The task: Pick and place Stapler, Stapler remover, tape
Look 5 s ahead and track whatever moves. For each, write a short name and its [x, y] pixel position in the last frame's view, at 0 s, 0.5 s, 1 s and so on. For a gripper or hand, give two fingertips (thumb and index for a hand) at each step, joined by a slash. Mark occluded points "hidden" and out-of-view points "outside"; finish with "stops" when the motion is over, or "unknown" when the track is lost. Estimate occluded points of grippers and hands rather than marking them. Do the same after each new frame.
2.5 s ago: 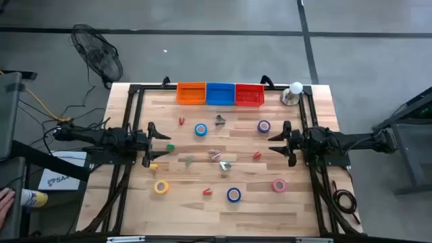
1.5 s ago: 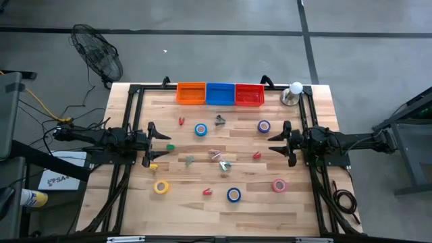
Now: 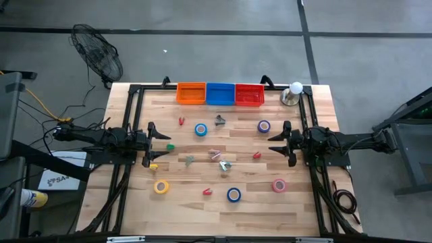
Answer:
robot's right gripper: [268, 148]/[267, 141] [268, 146]/[267, 139] [269, 136]/[270, 130] [270, 129]/[273, 123] [267, 134]/[268, 128] [268, 132]/[269, 126] [268, 134]/[269, 127] [263, 132]/[264, 124] [263, 135]/[264, 127] [262, 137]/[262, 129] [262, 135]/[262, 130]

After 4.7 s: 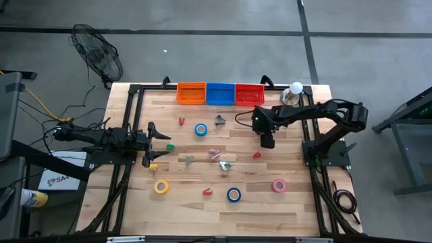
purple tape roll: hidden hidden hidden hidden [252, 90] [246, 89] [244, 92] [243, 96] stops
robot's right gripper: [262, 137]/[262, 130] [262, 134]/[262, 131] [259, 129]/[259, 128] [251, 99]/[252, 97] [248, 94]/[249, 93] [245, 94]/[245, 93] [244, 98]/[244, 96] [241, 100]/[241, 98] [240, 101]/[240, 99] [240, 102]/[241, 98] [244, 95]/[244, 90]

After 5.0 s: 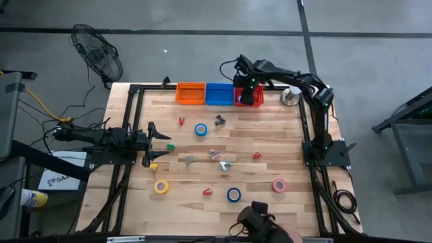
robot's right gripper: [244, 95]/[244, 90] [258, 112]/[260, 108] [269, 140]/[272, 135] [278, 158]/[281, 153] [280, 174]/[284, 170] [281, 180]/[286, 177] [282, 181]/[286, 178] [280, 182]/[285, 180] [282, 184]/[288, 182] stops

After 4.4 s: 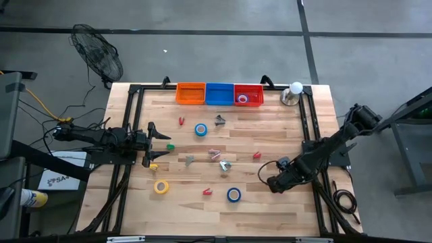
robot's right gripper: [283, 185]/[288, 184] [283, 184]/[289, 182] [284, 183]/[288, 182] [284, 183]/[285, 182] [280, 167]/[280, 167] [267, 126]/[267, 126] [259, 100]/[259, 99] [256, 88]/[256, 87] [257, 92]/[257, 92] stops

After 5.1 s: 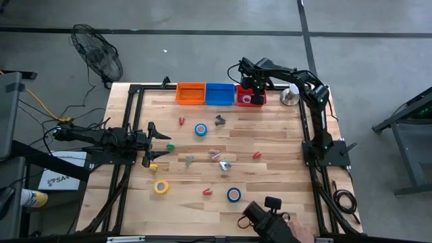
hand on the right: [277, 230]/[286, 219] [277, 231]/[287, 220] [276, 232]/[286, 221] [275, 233]/[285, 221] [266, 236]/[277, 225] outside outside outside outside outside outside
robot's right gripper: [260, 93]/[261, 92] [261, 94]/[261, 93] [263, 93]/[263, 92] [264, 97]/[265, 91] [250, 95]/[250, 89] [226, 111]/[224, 104] [207, 127]/[205, 121] [202, 135]/[199, 128] [202, 137]/[199, 131] [203, 136]/[201, 131] [203, 132]/[203, 131]

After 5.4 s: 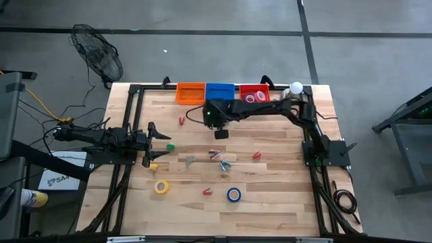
robot's right gripper: [214, 120]/[214, 119] [233, 101]/[233, 100] [242, 96]/[243, 95] [245, 93]/[246, 92] [246, 96]/[246, 95] [246, 99]/[246, 99] [245, 101]/[247, 98] [248, 93]/[252, 89] [243, 122]/[245, 116] [242, 157]/[242, 150] [246, 183]/[244, 177]

